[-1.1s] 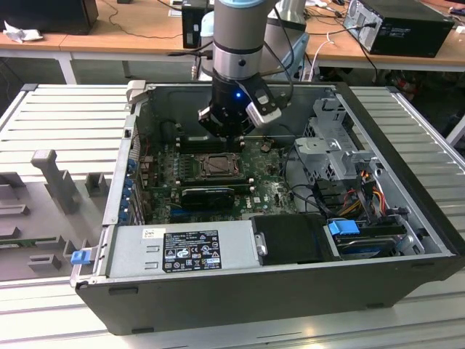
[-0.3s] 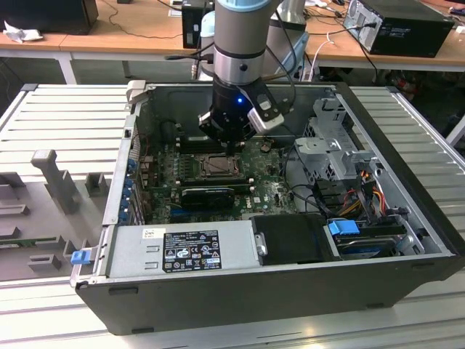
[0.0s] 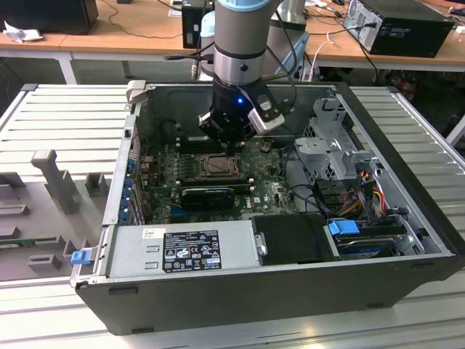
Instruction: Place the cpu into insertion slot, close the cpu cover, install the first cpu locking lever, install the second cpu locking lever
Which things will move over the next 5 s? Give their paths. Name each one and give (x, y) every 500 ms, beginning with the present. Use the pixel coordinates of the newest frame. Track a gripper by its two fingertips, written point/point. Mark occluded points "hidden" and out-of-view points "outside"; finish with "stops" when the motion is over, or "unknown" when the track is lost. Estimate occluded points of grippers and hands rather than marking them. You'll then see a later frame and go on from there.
gripper: (230, 156)/(230, 156) (231, 160)/(231, 160) (232, 165)/(232, 165) (231, 168)/(231, 168) (230, 169)/(230, 169) (225, 172)/(225, 172) (215, 172)/(214, 172) (212, 176)/(212, 176) stops

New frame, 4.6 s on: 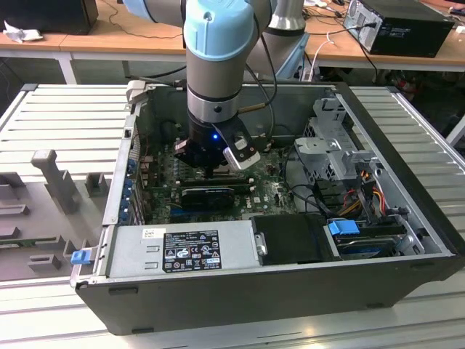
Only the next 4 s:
gripper: (209, 177)/(209, 177) (209, 177)/(208, 177) (209, 177)/(208, 177) (205, 176)/(205, 176) (202, 178)/(202, 178) (201, 178)/(201, 178) (201, 179)/(201, 179) (199, 178)/(198, 178) (198, 172)/(198, 172)

